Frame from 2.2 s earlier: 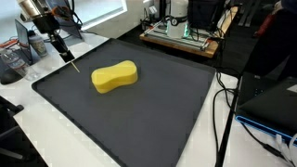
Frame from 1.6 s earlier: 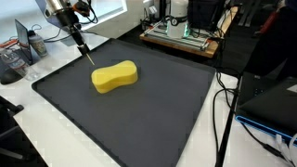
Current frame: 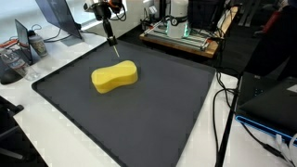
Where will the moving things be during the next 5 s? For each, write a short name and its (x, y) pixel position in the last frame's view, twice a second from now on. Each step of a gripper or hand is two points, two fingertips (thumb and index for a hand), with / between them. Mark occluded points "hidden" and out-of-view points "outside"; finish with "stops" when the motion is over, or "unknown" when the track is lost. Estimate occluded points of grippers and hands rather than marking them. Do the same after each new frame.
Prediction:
thin wooden stick: (116, 50) (121, 54) (123, 55) (125, 58) (126, 61) (127, 63) (127, 60) (127, 49) (130, 30) (137, 26) (139, 30)
human hand on the right: (281, 6)/(279, 10) (281, 6)/(279, 10) (281, 6)/(279, 10) (281, 7)/(279, 10) (281, 7)/(279, 11) (281, 8)/(279, 11) (282, 7)/(280, 11) (282, 7)/(280, 10) (277, 6)/(275, 10) (266, 8)/(264, 12) (269, 9)/(267, 13)
gripper: (114, 45)/(114, 45) (119, 48)/(120, 49) (121, 49)/(123, 50) (122, 50)/(124, 51) (126, 54)/(128, 55) (126, 58)/(127, 59) (126, 60)/(127, 61) (124, 42)/(126, 43) (126, 20)/(128, 21) (134, 15)/(136, 16) (137, 26)/(140, 27)

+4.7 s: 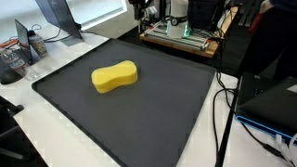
thin wooden stick: (139, 25) (139, 32) (138, 39) (140, 41) (140, 47) (139, 55) (134, 61) (122, 65) (106, 68) (88, 69) (80, 69)
white ring VR controller: hidden hidden hidden hidden hidden hidden hidden hidden (261, 31) (231, 31) (220, 29)
human hand on the left: outside outside outside outside outside outside outside outside (260, 33)/(245, 39) (232, 32)/(222, 32) (221, 31)/(213, 31)
human hand on the right: (262, 9)/(260, 13) (273, 9)/(271, 13) (283, 8)/(281, 12) outside outside outside (283, 14)/(281, 19) outside outside (268, 17)/(268, 22) (263, 18)/(264, 23)
gripper: (137, 17)/(139, 18) (138, 30)/(140, 32) (138, 31)/(140, 32) (140, 34)/(143, 36) (141, 41)/(144, 43) (141, 51)/(143, 53) (135, 56)/(137, 58) (124, 61)/(127, 63) (102, 61)/(105, 64) (84, 63)/(86, 65) (74, 63)/(76, 65)

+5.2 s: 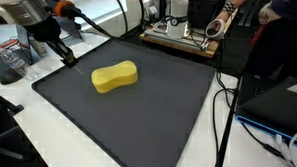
thin wooden stick: (77, 69) (74, 69) (78, 66) (78, 64) (79, 60) (81, 57) (90, 56) (105, 48) (120, 40) (119, 39) (127, 33)
human hand on the right: (261, 18)/(262, 23) (259, 15)/(259, 20) (263, 13)/(262, 18) (271, 10)/(269, 15) (277, 8)/(275, 12) (282, 6)/(280, 10) (284, 6)/(282, 9) (284, 6)/(283, 9) (285, 6)/(283, 9) (284, 6)/(282, 9) (280, 6)/(278, 9)
gripper: (72, 63)/(73, 65) (68, 64)/(70, 65) (72, 61)/(74, 63) (73, 59)/(74, 59) (75, 56)/(75, 55) (78, 52)/(79, 52) (88, 50)/(89, 50) (106, 43)/(107, 43) (118, 35)/(119, 35) (118, 33)/(120, 33) (125, 27)/(127, 28)

